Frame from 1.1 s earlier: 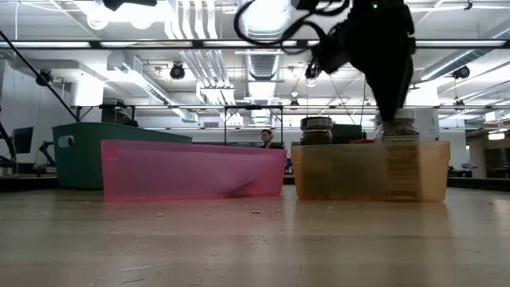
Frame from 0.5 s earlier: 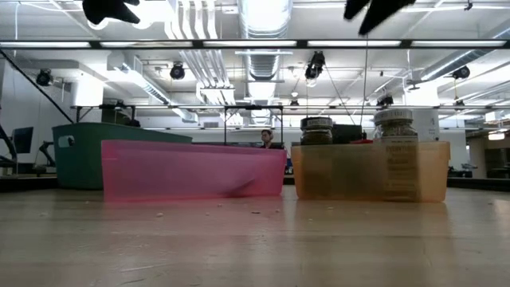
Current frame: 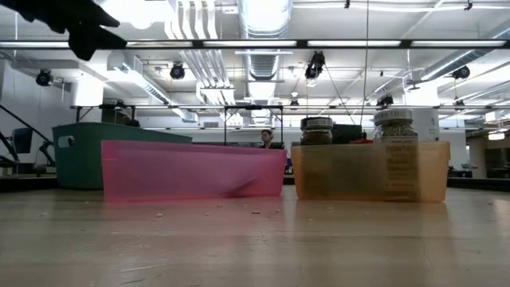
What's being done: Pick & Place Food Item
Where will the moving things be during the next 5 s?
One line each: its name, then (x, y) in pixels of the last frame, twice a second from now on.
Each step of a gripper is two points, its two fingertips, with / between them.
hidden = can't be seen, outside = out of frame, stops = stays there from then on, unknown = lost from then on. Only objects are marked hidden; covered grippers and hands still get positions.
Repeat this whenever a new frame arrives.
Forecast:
robot's left gripper: (127, 43)/(119, 24) (127, 54)/(118, 37) (131, 92)/(124, 78) (130, 111)/(123, 99) stops
robot's right gripper: outside outside/(354, 5) (385, 9)/(355, 44) (410, 27)/(374, 61) (422, 37)/(384, 67) (423, 39)/(384, 69) (424, 46)/(385, 73) stops

